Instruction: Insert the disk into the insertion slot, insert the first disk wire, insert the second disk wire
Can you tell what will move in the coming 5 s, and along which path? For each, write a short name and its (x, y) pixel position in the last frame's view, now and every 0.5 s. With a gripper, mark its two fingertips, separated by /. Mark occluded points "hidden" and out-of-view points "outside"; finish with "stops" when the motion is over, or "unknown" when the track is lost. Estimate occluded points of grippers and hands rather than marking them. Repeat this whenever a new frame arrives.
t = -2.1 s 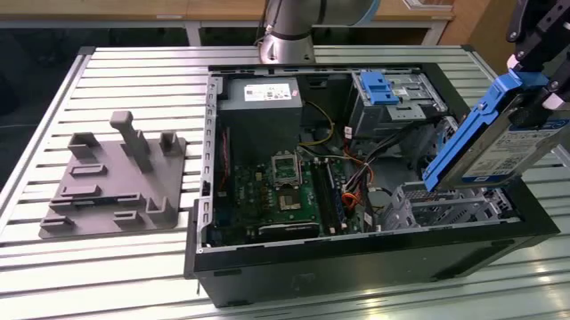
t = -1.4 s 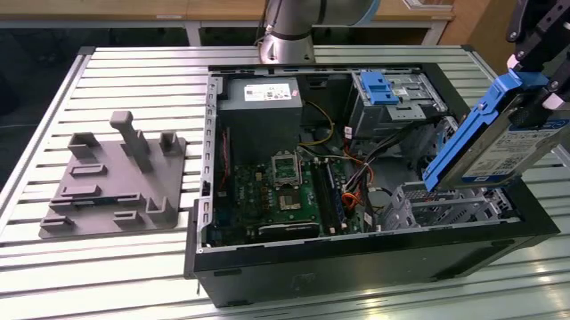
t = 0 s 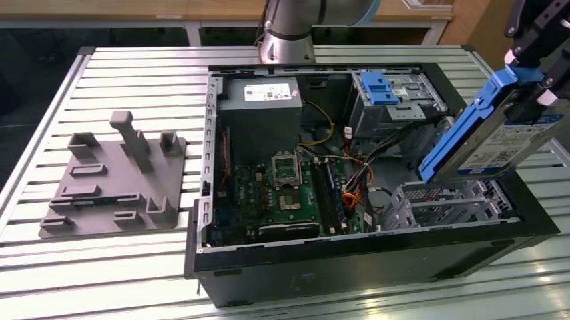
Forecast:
gripper: (498, 94)/(515, 115) (496, 91)/(512, 112) (495, 90)/(511, 110) (495, 90)/(510, 110) (494, 91)/(509, 111) (493, 92)/(508, 113) (492, 94)/(507, 115) (491, 95)/(506, 116) (491, 97)/(505, 117) stops

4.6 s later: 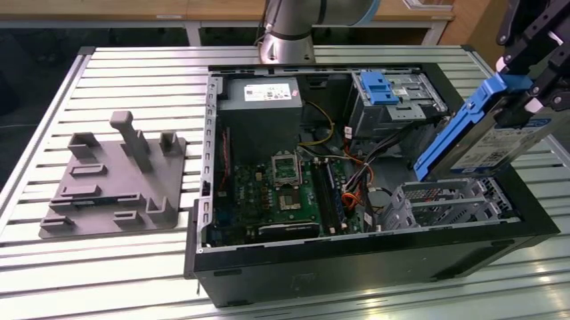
hard disk in blue caddy: (494, 130) (493, 131) (492, 132) (491, 133) (489, 135) (488, 136) (488, 138) (487, 139) (487, 141) stops
gripper: (490, 99)/(504, 119) (489, 101)/(503, 121) (488, 102)/(502, 122) (486, 103)/(500, 123) (485, 105)/(498, 125) (483, 106)/(497, 127) (482, 108)/(496, 128) (481, 110)/(496, 130) (480, 112)/(494, 132) (480, 114)/(494, 134) (479, 117)/(493, 137)

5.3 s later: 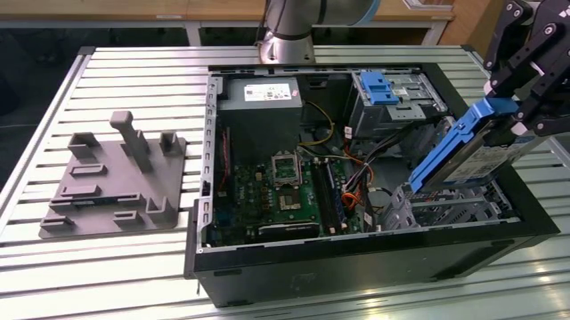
hard disk in blue caddy: (484, 146) (482, 147) (481, 149) (480, 151) (478, 152) (477, 154) (475, 156) (473, 158) (470, 161) (467, 165) (462, 170)
gripper: (478, 118)/(492, 139) (477, 121)/(491, 141) (476, 123)/(489, 143) (475, 124)/(488, 144) (474, 125)/(487, 146) (473, 127)/(486, 147) (472, 129)/(484, 149) (470, 131)/(482, 152) (466, 134)/(478, 154) (462, 139)/(474, 159) (458, 145)/(469, 164)

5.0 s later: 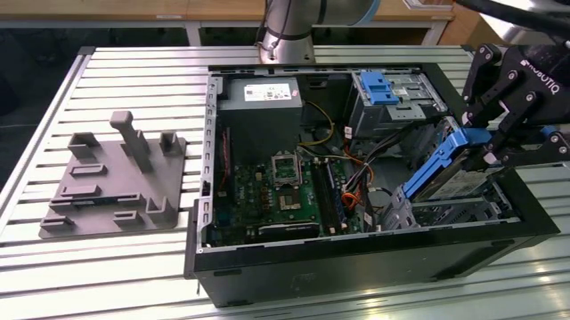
hard disk in blue caddy: (462, 170) (459, 173) (445, 190) (427, 213) stops
gripper: (458, 145)/(469, 164) (454, 150)/(465, 169) (453, 150)/(465, 172) (450, 144)/(469, 177) (450, 144)/(469, 177) (450, 144)/(469, 177) (450, 144)/(469, 177) (453, 144)/(471, 178) (453, 143)/(471, 176) (446, 132)/(462, 163) (444, 125)/(460, 154)

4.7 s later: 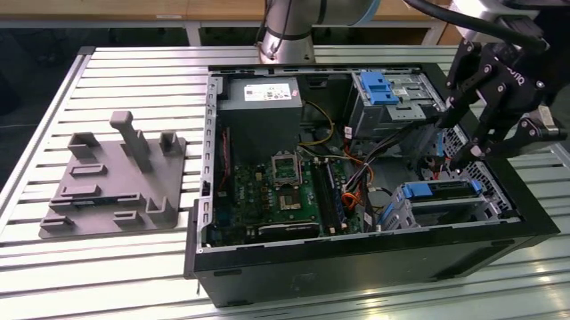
gripper: (444, 128)/(459, 158) (447, 125)/(463, 154) (458, 125)/(475, 154) (465, 134)/(485, 163) (471, 142)/(493, 169) (471, 144)/(490, 171) stops

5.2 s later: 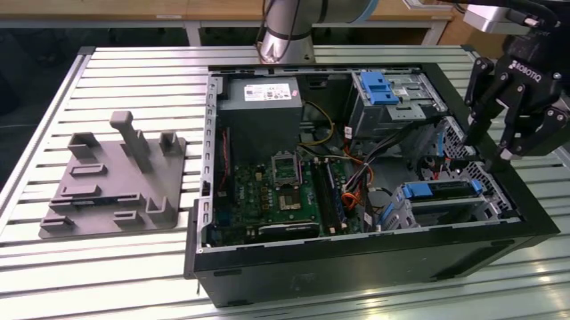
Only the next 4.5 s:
gripper: (469, 146)/(490, 169) (462, 142)/(481, 164) (459, 146)/(478, 168) (458, 152)/(473, 168) (458, 154)/(470, 168) (456, 153)/(468, 168) (455, 155)/(468, 170) (455, 156)/(467, 171) (454, 157)/(466, 171) (457, 161)/(462, 168)

